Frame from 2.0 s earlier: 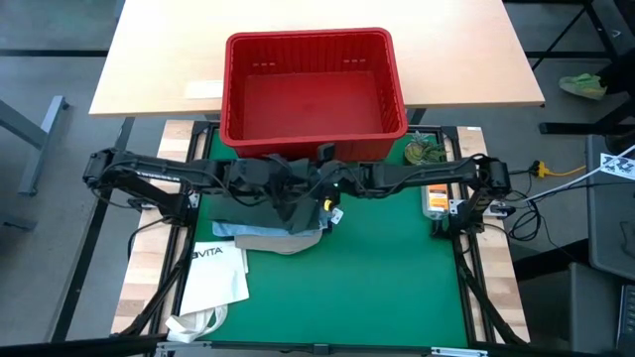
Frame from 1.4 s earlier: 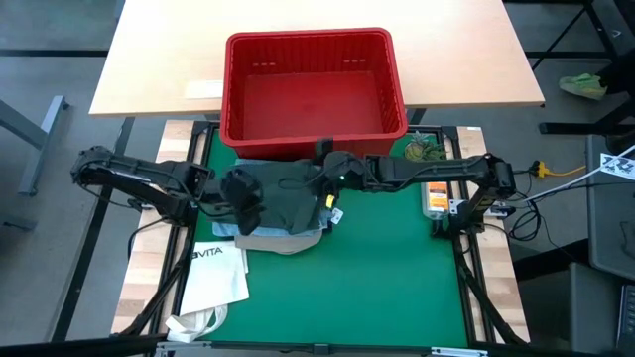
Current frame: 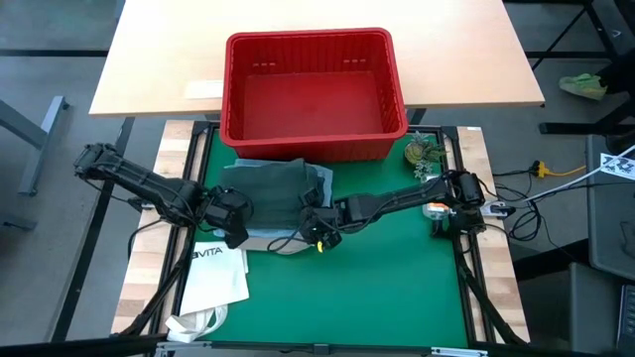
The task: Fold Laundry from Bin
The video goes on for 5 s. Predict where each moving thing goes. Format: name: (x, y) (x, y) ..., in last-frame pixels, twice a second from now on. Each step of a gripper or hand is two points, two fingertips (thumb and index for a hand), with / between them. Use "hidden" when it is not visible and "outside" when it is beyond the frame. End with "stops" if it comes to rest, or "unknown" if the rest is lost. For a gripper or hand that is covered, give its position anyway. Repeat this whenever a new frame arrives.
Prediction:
left gripper: (237, 227)/(247, 222) (237, 217)/(248, 213) (244, 199)/(252, 193) (244, 199)/(251, 192) (243, 196)/(250, 189) (242, 194)/(249, 187) (244, 199)/(251, 192) (249, 200)/(255, 193) (257, 202)/(262, 195) stops
right gripper: (300, 215)/(299, 207) (299, 209)/(298, 201) (292, 197)/(291, 189) (288, 197)/(287, 189) (292, 196)/(291, 188) (299, 196)/(298, 188) (309, 213)/(307, 205) (318, 237)/(315, 229) (342, 242)/(339, 232) (364, 229)/(362, 217) (345, 214)/(345, 198)

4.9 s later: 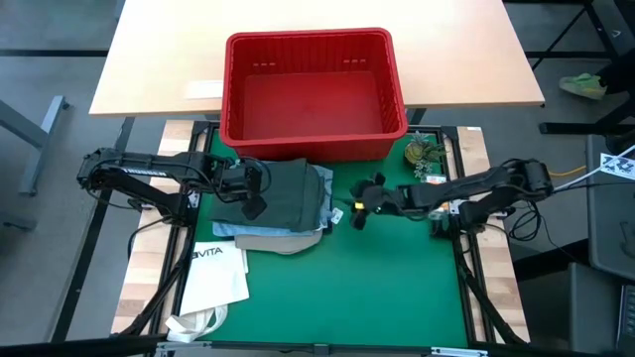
left gripper: (260, 203)/(265, 196) (260, 203)/(265, 196) (261, 203)/(266, 196) (261, 203)/(266, 196) (261, 203)/(266, 196) (263, 203)/(268, 196) (263, 203)/(268, 196) (262, 204)/(267, 197) (257, 203)/(262, 197) (237, 200)/(245, 194) (228, 203)/(238, 196)
right gripper: (347, 215)/(347, 199) (334, 211)/(335, 193) (320, 215)/(320, 196) (317, 211)/(317, 193) (316, 210)/(316, 193) (313, 211)/(313, 196) (308, 210)/(308, 200) (306, 208)/(306, 202) (307, 207)/(307, 202) (311, 205)/(311, 201) (316, 207)/(316, 202)

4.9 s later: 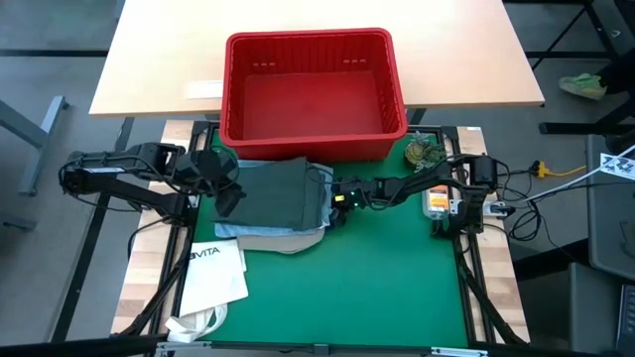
dark green folded garment: (269, 193) (286, 199) (297, 201) (308, 202) stops
light blue folded garment: (275, 198) (291, 202) (302, 203) (314, 204) stops
beige folded garment: (283, 213) (299, 218) (310, 220) (320, 221) stops
left gripper: (228, 203)/(238, 196) (229, 203)/(239, 196) (237, 213)/(245, 201) (244, 222)/(251, 206) (259, 223)/(264, 205) (265, 221)/(270, 202) (276, 221)/(281, 202) (281, 220)/(286, 202) (283, 220)/(288, 203) (282, 220)/(286, 205) (279, 219)/(283, 209)
right gripper: (313, 206)/(313, 201) (330, 210)/(329, 205) (340, 212)/(339, 207) (349, 214)/(348, 209) (349, 214)/(348, 209) (349, 214)/(348, 209) (349, 214)/(348, 209) (348, 214)/(347, 209) (347, 214)/(346, 209) (345, 214)/(344, 208) (343, 213)/(341, 205)

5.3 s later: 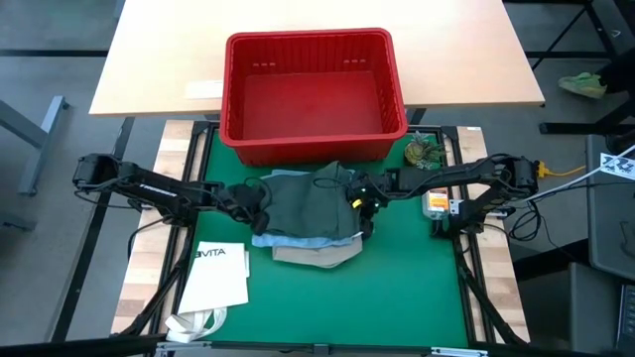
right gripper: (342, 213)/(339, 203) (354, 218)/(352, 204) (366, 223)/(364, 205) (369, 234)/(365, 214) (357, 248)/(351, 228) (342, 238)/(338, 218) (333, 243)/(328, 224) (331, 242)/(325, 225) (331, 229)/(326, 216) (331, 219)/(327, 209) (330, 219)/(327, 209)

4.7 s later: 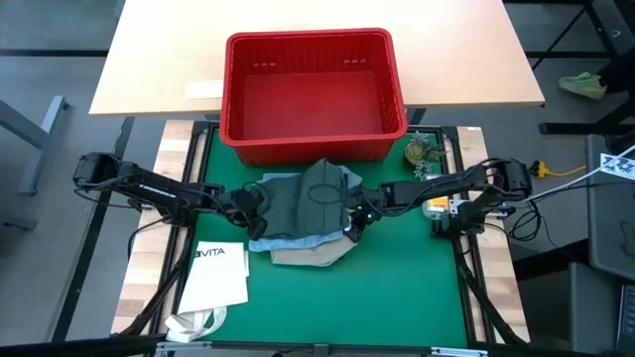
dark green folded garment: (302, 202) (303, 203) (304, 203) (303, 203) (302, 202) (299, 202) (295, 201) (291, 200) (291, 197) (289, 188) (288, 164)
light blue folded garment: (305, 209) (306, 209) (306, 209) (305, 209) (304, 208) (302, 208) (299, 208) (297, 207) (296, 204) (294, 196) (291, 172)
beige folded garment: (312, 224) (313, 225) (314, 224) (313, 223) (312, 223) (310, 223) (308, 224) (305, 224) (305, 222) (303, 214) (302, 192)
left gripper: (276, 223)/(279, 215) (276, 223)/(279, 215) (276, 223)/(279, 215) (276, 223)/(279, 215) (275, 223)/(278, 215) (274, 222)/(276, 215) (271, 220)/(273, 214) (268, 219)/(270, 212) (268, 216)/(270, 211) (267, 209)/(269, 203) (261, 189)/(263, 183)
right gripper: (330, 218)/(327, 208) (330, 220)/(327, 210) (332, 220)/(329, 210) (331, 220)/(328, 210) (328, 219)/(325, 211) (324, 218)/(322, 211) (322, 216)/(320, 210) (319, 215)/(317, 208) (318, 212)/(316, 206) (317, 204)/(315, 198) (317, 181)/(316, 176)

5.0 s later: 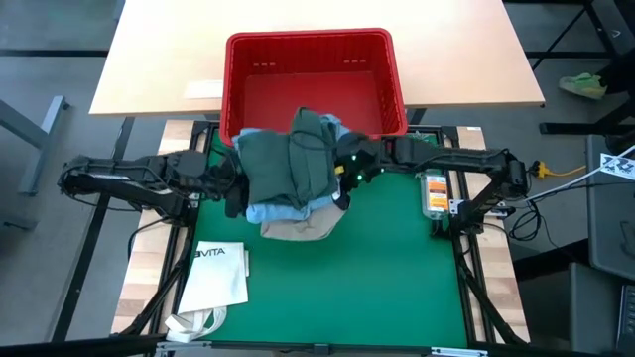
dark green folded garment: (288, 164) (295, 100) (300, 84) (303, 78) (306, 72) (307, 70) (304, 80) (304, 82) (301, 84) (298, 87) (296, 89)
light blue folded garment: (291, 172) (294, 111) (300, 95) (303, 88) (307, 82) (308, 78) (304, 87) (304, 89) (301, 93) (298, 97) (296, 101)
beige folded garment: (302, 192) (304, 134) (310, 117) (311, 109) (313, 101) (313, 97) (310, 101) (310, 103) (308, 105) (307, 108) (306, 110)
left gripper: (261, 189)/(263, 183) (264, 138)/(263, 132) (279, 118)/(277, 112) (284, 110)/(282, 104) (289, 102)/(288, 96) (292, 97)/(291, 91) (288, 105)/(289, 99) (287, 110)/(290, 100) (282, 111)/(287, 99) (277, 110)/(283, 98) (273, 110)/(280, 97)
right gripper: (317, 181)/(316, 176) (322, 127)/(321, 121) (324, 109)/(323, 103) (324, 103)/(323, 97) (324, 97)/(323, 91) (322, 94)/(321, 88) (319, 99)/(318, 93) (321, 103)/(318, 93) (329, 102)/(325, 90) (339, 100)/(334, 87) (347, 98)/(340, 84)
hand on the left: outside outside outside outside outside (249, 337)/(227, 330) (243, 333)/(221, 328) (240, 334)/(219, 328) (233, 335)/(213, 329) (226, 336)/(207, 331) (220, 337)/(201, 332)
hand on the right: outside outside outside outside outside (349, 319)/(369, 313) (343, 314)/(364, 308) (344, 313)/(368, 307) (353, 311)/(377, 305) (364, 307)/(387, 303) (373, 304)/(395, 300)

